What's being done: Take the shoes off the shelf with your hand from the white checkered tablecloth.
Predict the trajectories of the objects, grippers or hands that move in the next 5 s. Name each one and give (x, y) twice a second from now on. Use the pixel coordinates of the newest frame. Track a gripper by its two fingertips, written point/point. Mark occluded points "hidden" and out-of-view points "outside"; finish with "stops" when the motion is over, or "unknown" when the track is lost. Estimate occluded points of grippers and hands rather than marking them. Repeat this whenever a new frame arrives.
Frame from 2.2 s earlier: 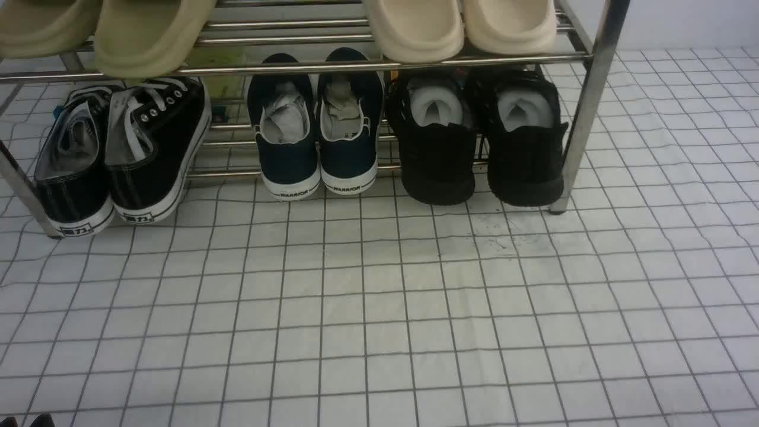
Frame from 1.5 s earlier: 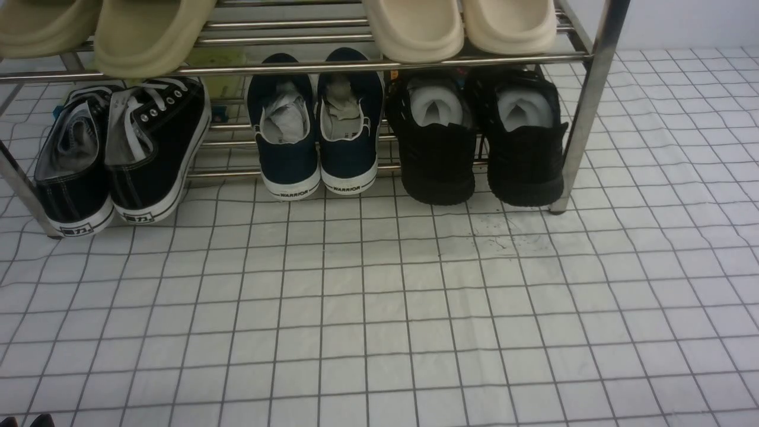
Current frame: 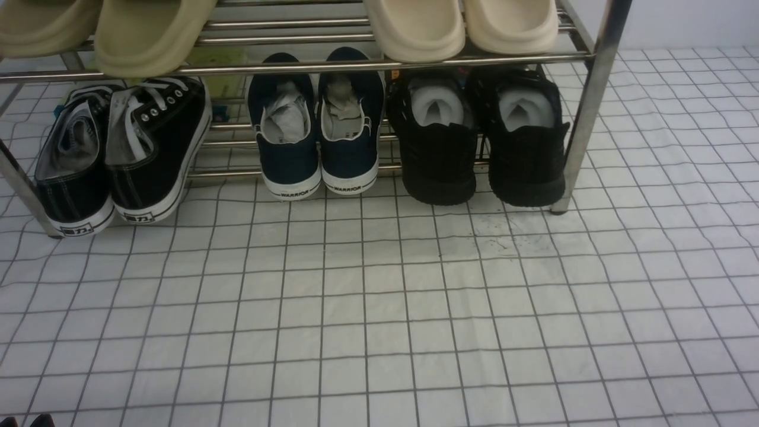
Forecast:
black knit sneaker: (434, 133) (434, 133) (434, 133) (434, 133) (440, 137) (454, 149) (468, 160) (475, 236) (457, 279) (427, 287) (427, 287)
robot's right gripper: outside outside (559, 226)/(561, 225) (426, 124)/(433, 122) (403, 127)/(442, 110) (407, 146)/(432, 134) (457, 151)/(458, 151) (464, 263)/(466, 262) (432, 227)/(434, 225) (392, 281)/(412, 270) (478, 165)/(481, 163)

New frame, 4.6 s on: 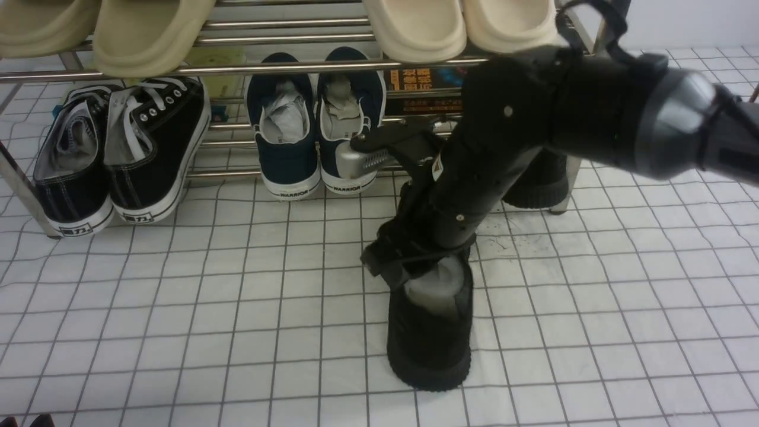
black knit sneaker: (519, 133) (519, 133) (519, 133) (512, 150) (544, 255) (547, 256) (531, 257) (528, 274) stops
robot's right gripper: (387, 281)/(412, 267) (486, 151)/(496, 146) (466, 156)/(506, 131) (495, 157)/(496, 156) (525, 270)/(527, 269) (525, 257)/(528, 255) (505, 271)/(514, 267) (542, 232)/(556, 223) (682, 241)/(682, 241) (724, 260)/(725, 260) (722, 262)/(724, 261)

